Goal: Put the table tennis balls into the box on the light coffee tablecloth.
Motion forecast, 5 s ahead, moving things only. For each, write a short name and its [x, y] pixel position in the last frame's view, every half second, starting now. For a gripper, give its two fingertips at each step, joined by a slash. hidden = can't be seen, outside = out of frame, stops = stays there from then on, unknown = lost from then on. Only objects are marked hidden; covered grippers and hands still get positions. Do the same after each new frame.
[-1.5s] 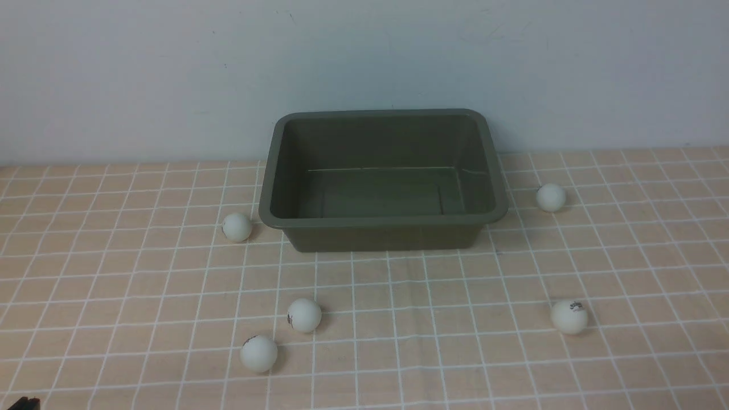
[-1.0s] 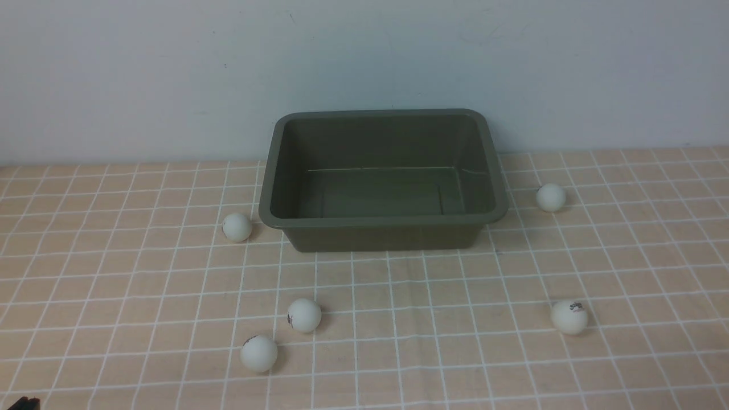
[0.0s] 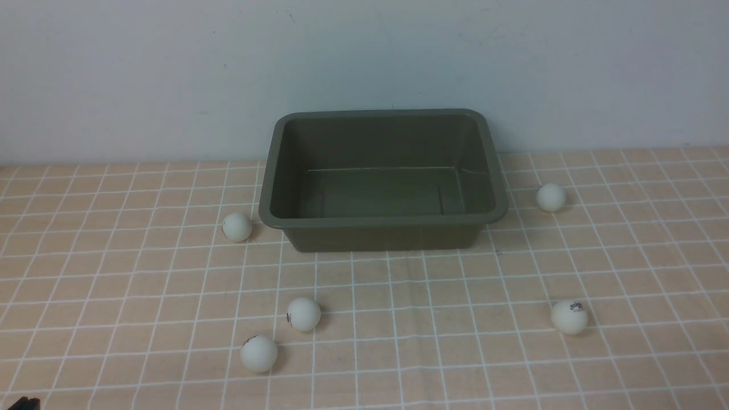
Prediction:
robot's left gripper: outside [78, 407]/[78, 407] [99, 396]/[99, 396] [80, 377]/[80, 377] outside [182, 325]/[182, 325] [129, 383]/[129, 383] [97, 379]/[97, 379] [110, 378]/[110, 378] stops
robot's right gripper: outside outside outside outside outside [724, 283]/[724, 283] [707, 244]/[707, 244] [622, 185]/[622, 185] [595, 181]/[597, 181] [547, 191]/[581, 186] [536, 170]/[585, 165]

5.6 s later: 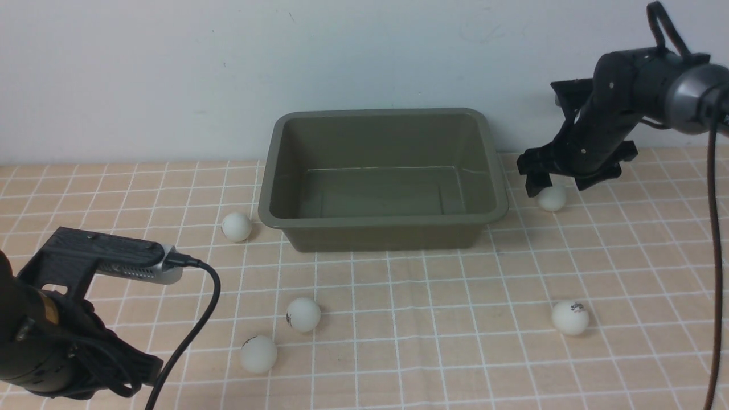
white table tennis ball: [551, 197] [546, 155] [541, 112] [445, 145] [418, 173] [398, 204] [381, 210] [365, 209] [357, 209] stops
white table tennis ball: [569, 317] [569, 317] [569, 317] [569, 317] [569, 317] [569, 317] [569, 317] [569, 317] [569, 317] [569, 317] [546, 260]
robot's right gripper: [531, 191]/[574, 187] [537, 204]/[563, 200] [536, 135]/[564, 133] [410, 148]/[435, 144] [400, 181]/[424, 176] [394, 176]/[429, 170] [504, 24]/[553, 19] [578, 236]/[627, 223] [560, 294]/[604, 281] [550, 322]/[590, 310] [553, 303]/[583, 295]

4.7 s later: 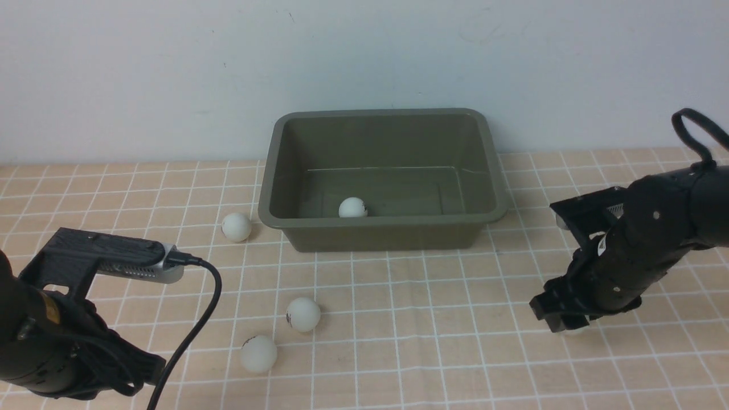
white table tennis ball: [569, 317] [531, 223] [491, 165] [465, 181] [451, 190] [446, 176] [450, 183] [451, 194] [450, 195] [448, 190] [447, 188]
robot's left gripper: [115, 376]/[115, 376] [115, 376]/[115, 376] [115, 376]/[115, 376] [120, 377]/[120, 377] [164, 382]/[164, 382] [278, 407]/[278, 407] [231, 362]/[231, 362] [238, 328]/[246, 331] [226, 309]/[273, 327] [231, 335]/[279, 359] [235, 334]/[282, 356]
robot's right gripper: [555, 322]/[585, 313] [536, 257]/[567, 252] [470, 148]/[498, 143] [443, 168]/[476, 162] [462, 100]/[477, 96] outside outside outside stops

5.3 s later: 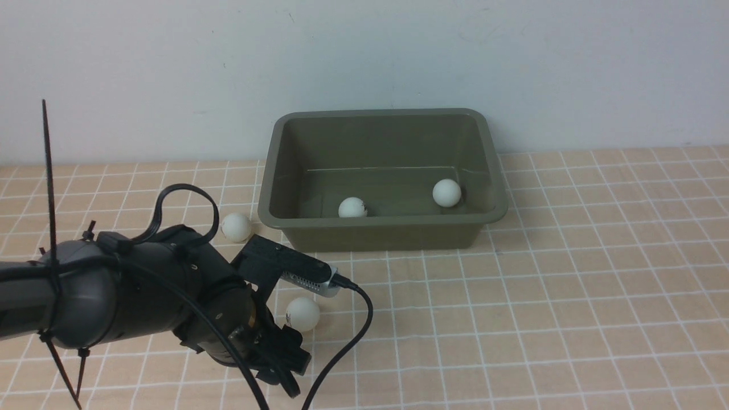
white table tennis ball: [353, 211] [353, 211] [353, 211] [353, 211] [357, 207] [370, 197] [392, 182] [406, 176] [407, 183] [398, 189] [387, 190]
white table tennis ball: hidden hidden hidden [321, 172] [322, 197] [322, 226] hidden hidden hidden hidden hidden
robot's left gripper: [236, 344]/[281, 365] [236, 352]/[265, 366] [267, 204]/[300, 218] [308, 162]/[337, 168] [324, 185]/[353, 191] [319, 192]/[351, 198] [280, 220]/[314, 231] [284, 305]/[316, 323] [288, 298]/[318, 316] [278, 289]/[320, 318] [284, 283]/[326, 311]

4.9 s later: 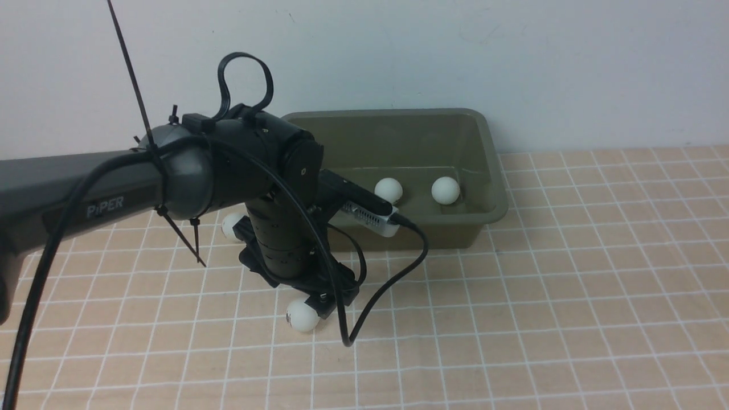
white table tennis ball: [303, 314] [303, 314] [302, 288] [301, 261] [331, 146] [341, 202] [363, 207] [370, 206] stops
robot's left gripper: [283, 284]/[326, 312] [285, 296]/[327, 324] [292, 305]/[322, 326] [289, 258]/[315, 277] [313, 144]/[341, 155] [321, 176]/[357, 182] [251, 127]/[294, 137] [170, 178]/[212, 177] [202, 209]/[240, 206] [217, 206]/[254, 204] [216, 209]/[253, 207]

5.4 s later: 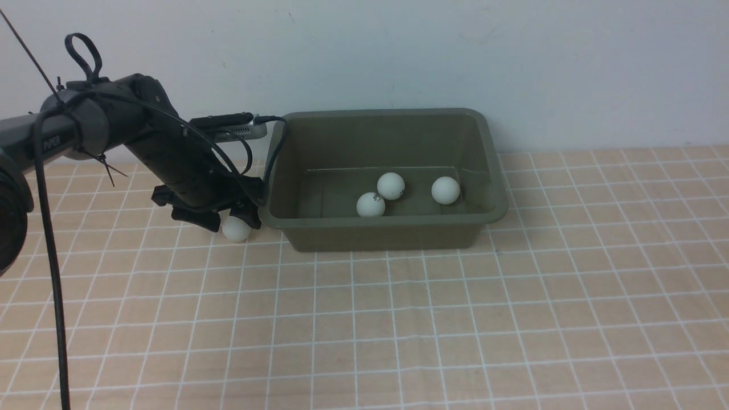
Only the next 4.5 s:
white table tennis ball: [391, 186] [391, 186] [391, 186] [392, 184] [401, 177] [406, 170] stops
white table tennis ball: [370, 206] [370, 206] [370, 206] [373, 206] [387, 204] [394, 205] [390, 206] [378, 208] [368, 212] [368, 213]
white table tennis ball: [237, 227] [230, 203] [242, 119] [346, 169] hidden [351, 229] [348, 228] stops
robot's left gripper: [221, 224]/[257, 223] [216, 225]/[242, 225] [264, 103]/[292, 105] [339, 174]/[364, 184] [331, 175]/[363, 187] [330, 53]/[330, 53] outside outside [333, 3]/[333, 3] outside

